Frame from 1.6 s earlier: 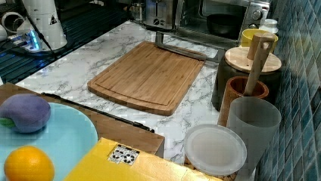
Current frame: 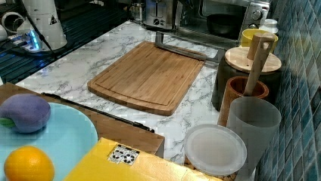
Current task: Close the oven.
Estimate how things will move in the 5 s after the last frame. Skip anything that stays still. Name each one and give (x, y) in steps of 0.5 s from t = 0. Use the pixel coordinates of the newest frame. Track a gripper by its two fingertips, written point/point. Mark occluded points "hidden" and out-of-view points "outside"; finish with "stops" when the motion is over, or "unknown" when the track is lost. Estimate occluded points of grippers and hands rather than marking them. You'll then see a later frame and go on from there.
toaster oven door: (196, 42) (196, 42) (196, 42) (196, 42) (196, 42) (196, 42) (197, 39) (198, 36) (201, 31) (204, 25) (207, 21)
black robot gripper: outside outside (174, 51)/(178, 51) (175, 50)/(179, 50) (178, 49)/(182, 49) (181, 48)/(185, 48) (183, 43)/(187, 43) (185, 38)/(188, 37) (188, 29)/(192, 28) (195, 14)/(199, 14) (199, 5)/(203, 5)

